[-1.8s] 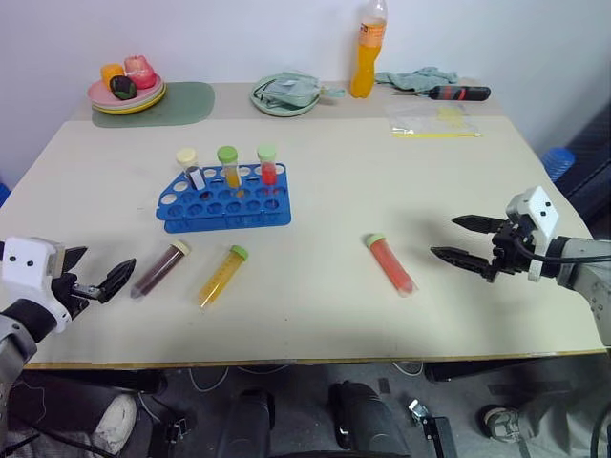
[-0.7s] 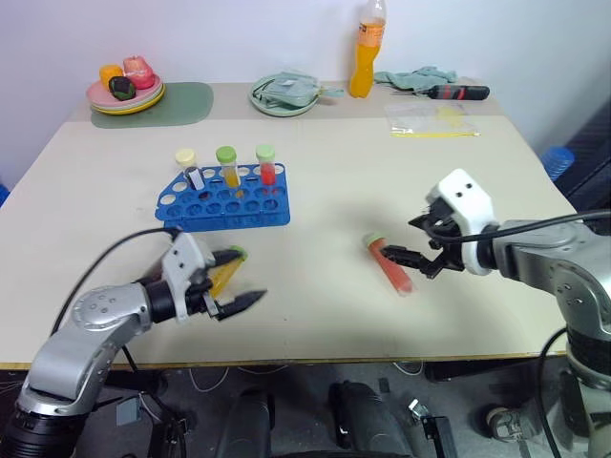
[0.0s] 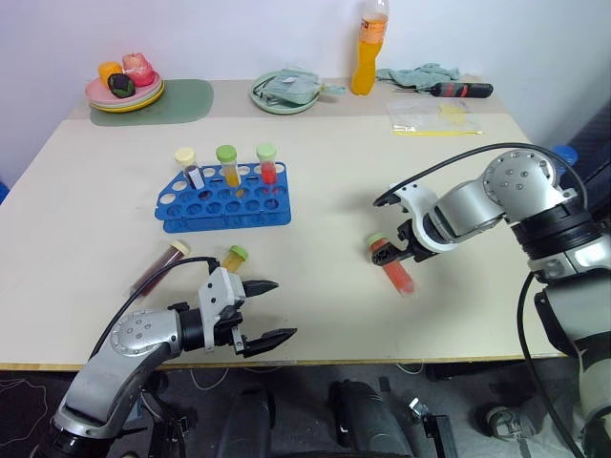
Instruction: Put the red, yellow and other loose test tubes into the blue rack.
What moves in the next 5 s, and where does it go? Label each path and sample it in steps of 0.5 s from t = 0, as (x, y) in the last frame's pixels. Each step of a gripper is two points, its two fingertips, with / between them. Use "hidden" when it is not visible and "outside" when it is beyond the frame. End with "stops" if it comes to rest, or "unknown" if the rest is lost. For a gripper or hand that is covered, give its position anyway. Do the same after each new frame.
red test tube with light green cap: (391, 264) (387, 247) (311, 201) (254, 168) (255, 172) (257, 175) (258, 177) (260, 185) (262, 194) (257, 199) (255, 199)
yellow test tube with green cap: (221, 277) (221, 277) (221, 277) (221, 277) (218, 277) (215, 278) (213, 279) stops
dark brown test tube with cream cap: (159, 270) (159, 270) (159, 270) (159, 270) (156, 271) (153, 272) (151, 273) (151, 273) (151, 273) (147, 275) (145, 276)
left gripper: (279, 284)/(298, 329) (268, 272)/(290, 313) (212, 238)/(245, 263) (169, 210)/(212, 222) (175, 212)/(217, 226) (181, 214)/(221, 230) (184, 216)/(224, 232) (186, 217)/(225, 233) (187, 218)/(225, 235) (193, 236)/(223, 257) (204, 257)/(231, 280)
right gripper: (395, 239)/(372, 259) (389, 232)/(372, 239) (316, 186)/(298, 192) (262, 154)/(241, 157) (263, 157)/(242, 162) (265, 160)/(244, 166) (264, 160)/(244, 168) (264, 156)/(239, 170) (264, 152)/(235, 172) (279, 163)/(255, 198) (286, 206)/(275, 256)

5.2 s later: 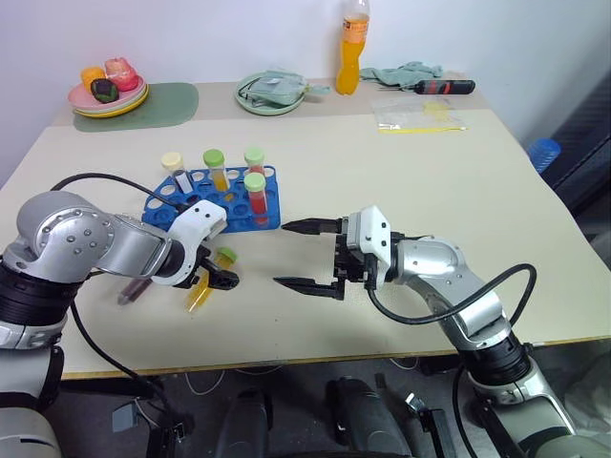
red test tube with light green cap: (258, 198) (261, 198) (267, 197) (268, 197) (268, 197) (268, 197) (268, 197) (266, 197) (261, 197) (260, 197) (270, 197)
yellow test tube with green cap: (211, 279) (212, 278) (198, 184) (234, 169) (231, 178) (229, 185) (227, 196) (222, 198) (220, 198) (220, 198) (230, 197)
dark brown test tube with cream cap: (147, 275) (150, 273) (155, 271) (157, 270) (157, 270) (157, 270) (157, 270) (155, 271) (152, 272) (150, 273) (140, 200)
left gripper: (208, 260)/(239, 281) (205, 270)/(221, 278) (187, 180)/(207, 185) (222, 168)/(243, 169) (219, 177)/(240, 178) (209, 177)/(240, 182) (194, 175)/(241, 185) (161, 199)/(205, 211) (143, 239)/(175, 261) (145, 266)/(161, 278) (141, 198)/(153, 206)
right gripper: (281, 226)/(273, 279) (275, 225)/(264, 280) (274, 218)/(261, 269) (282, 210)/(264, 256) (286, 209)/(268, 253) stops

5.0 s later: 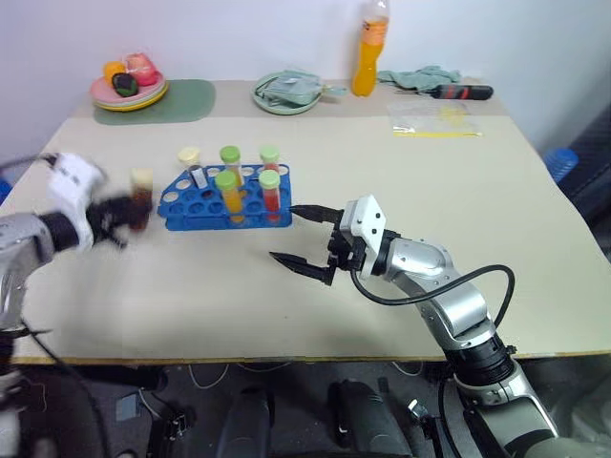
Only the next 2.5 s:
dark brown test tube with cream cap: (140, 200) (178, 180) (181, 187) (185, 191) (188, 197) (190, 200)
left gripper: (141, 198)/(153, 206) (168, 179)/(192, 179) (171, 186)/(195, 186) (175, 189)/(198, 189) (154, 214)/(190, 223) (128, 244)/(172, 264)
right gripper: (288, 208)/(269, 252) (283, 210)/(265, 254) (284, 210)/(267, 253) (285, 209)/(267, 252) (326, 207)/(308, 247) (381, 205)/(363, 239)

